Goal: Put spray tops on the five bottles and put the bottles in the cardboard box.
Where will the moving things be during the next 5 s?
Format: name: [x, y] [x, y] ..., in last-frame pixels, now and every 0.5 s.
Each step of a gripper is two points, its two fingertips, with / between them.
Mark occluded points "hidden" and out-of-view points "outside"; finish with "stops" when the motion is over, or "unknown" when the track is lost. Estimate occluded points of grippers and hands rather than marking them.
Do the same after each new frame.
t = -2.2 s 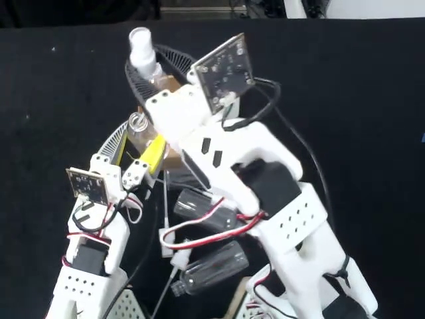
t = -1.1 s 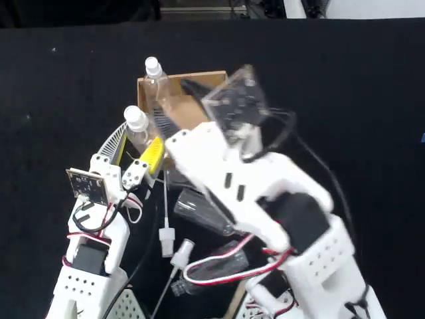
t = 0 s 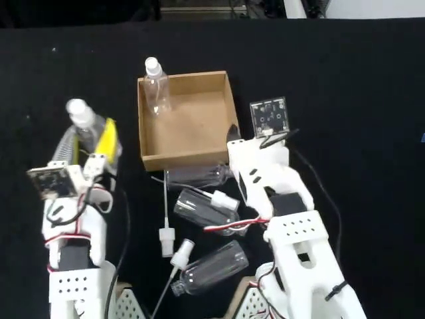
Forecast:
clear plastic bottle: [98, 138] [43, 161] [5, 180] [2, 194] [4, 202] stops

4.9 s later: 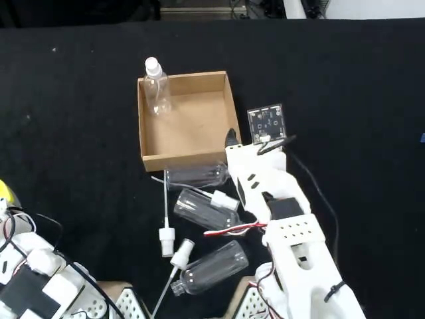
white spray top: hidden hidden hidden hidden [133, 105] [152, 87] [153, 90] [155, 94] [156, 96] [159, 96] [160, 95]
clear plastic bottle: [6, 199] [3, 205] [7, 191] [48, 133] [142, 114] [156, 106] [157, 110] [158, 115] [159, 118] [161, 120] [162, 121]
left gripper: outside outside outside [24, 122]/[43, 106] [126, 91]/[161, 94] [142, 80]/[174, 82] [144, 85]/[175, 87] [146, 90]/[175, 92] [147, 95]/[175, 97] [149, 96]/[182, 99] [144, 95]/[187, 102]
right gripper: [232, 128]/[241, 130] [232, 128]/[241, 130] [235, 128]/[244, 130] [247, 125]/[256, 128] stops

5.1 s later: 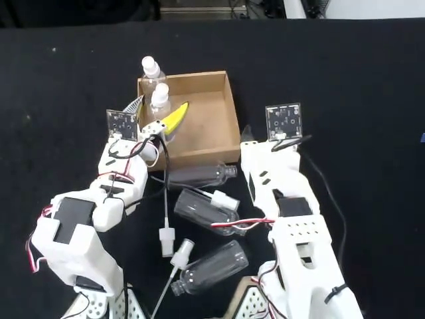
left gripper: [143, 95]/[188, 102] [141, 94]/[185, 100] [133, 121]/[176, 127] [118, 134]/[155, 139] [102, 135]/[132, 138] [90, 139]/[117, 141] [78, 143]/[102, 145] [73, 145]/[96, 146] [74, 145]/[98, 146] [90, 143]/[114, 144] [115, 139]/[138, 141]
right gripper: [248, 125]/[257, 128] [248, 125]/[257, 128] [248, 125]/[257, 128] [248, 124]/[258, 127] [246, 125]/[257, 126] [239, 129]/[250, 129] [232, 133]/[244, 131] [230, 135]/[240, 133] stops

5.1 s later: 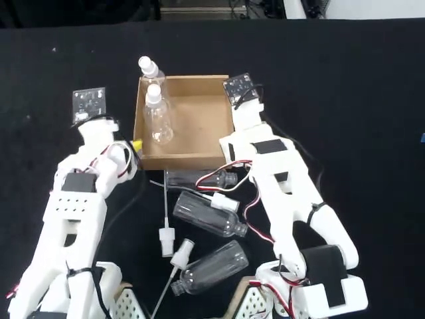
white spray top: [153, 95] [153, 96] [152, 98] [153, 100] [154, 104] [154, 104] [153, 104] [153, 104] [153, 104] stops
clear plastic bottle: [159, 121] [158, 122] [157, 123] [156, 125] [155, 129] stops
clear bottle with spray top: [153, 86] [153, 86] [152, 88] [150, 90] [149, 93] stops
white spray top: [167, 230] [167, 230] [167, 230] [165, 232] [161, 238] stops
left gripper: [118, 138]/[141, 141] [127, 139]/[143, 141] [132, 141]/[141, 142] [132, 143]/[140, 143] [131, 146]/[138, 146] [126, 142]/[142, 143] [117, 140]/[140, 142] [88, 150]/[105, 150] [76, 155]/[89, 154] [77, 157]/[90, 155] [78, 159]/[91, 156]
right gripper: [230, 138]/[238, 136] [229, 138]/[237, 136] [229, 138]/[237, 136] [228, 140]/[236, 138] [227, 143]/[235, 141] [225, 139]/[235, 136] [219, 136]/[231, 133] [194, 145]/[204, 141] [179, 147]/[188, 142] [173, 142]/[181, 138] [167, 138]/[174, 134]

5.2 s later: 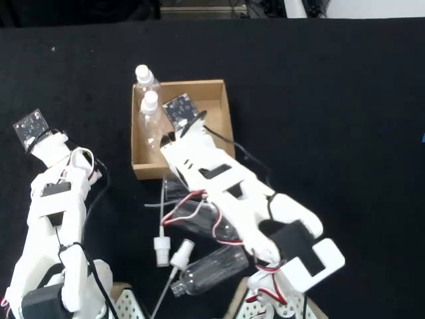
clear plastic bottle: [208, 221] [208, 221] [208, 221] [208, 221] [208, 221] [208, 221] [208, 221] [209, 223] [210, 225] [212, 227] [215, 235]
left gripper: [79, 159]/[92, 157] [79, 159]/[92, 157] [79, 159]/[92, 157] [80, 160]/[93, 157] [84, 151]/[101, 148] [133, 172]/[141, 185] [181, 195]/[183, 222] [199, 205]/[201, 237] [204, 209]/[206, 244] [209, 214]/[211, 251] [220, 223]/[225, 254]
right gripper: [164, 136]/[171, 132] [158, 135]/[165, 131] [156, 133]/[164, 129] [199, 127]/[208, 126] [262, 151]/[271, 149] [310, 173]/[318, 171] [339, 190]/[347, 187] [346, 197]/[354, 193] stops

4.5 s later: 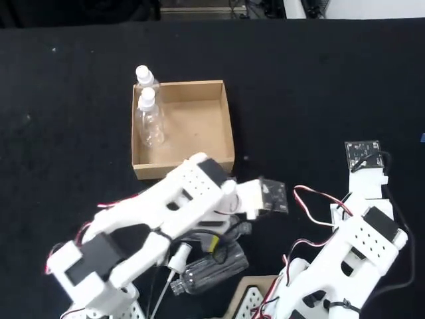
clear plastic bottle: [212, 227] [215, 235] [215, 233] [155, 231] [95, 228] [35, 226] [27, 230] [25, 232] [33, 222] [46, 205] [56, 191]
left gripper: [209, 214]/[211, 251] [220, 223]/[225, 254] [218, 225]/[222, 250] [156, 225]/[165, 241] [93, 225]/[108, 233] [30, 225]/[50, 224] [20, 228]/[43, 225] [18, 231]/[44, 228] [24, 216]/[51, 212] [31, 189]/[58, 183] [37, 167]/[64, 160]
right gripper: [343, 198]/[351, 195] [343, 198]/[351, 195] [343, 198]/[351, 195] [307, 198]/[316, 193] [270, 199]/[280, 190] [234, 199]/[244, 188] [229, 205]/[241, 189] [227, 207]/[239, 189] [227, 209]/[237, 191] [228, 211]/[235, 193] [228, 213]/[232, 195]

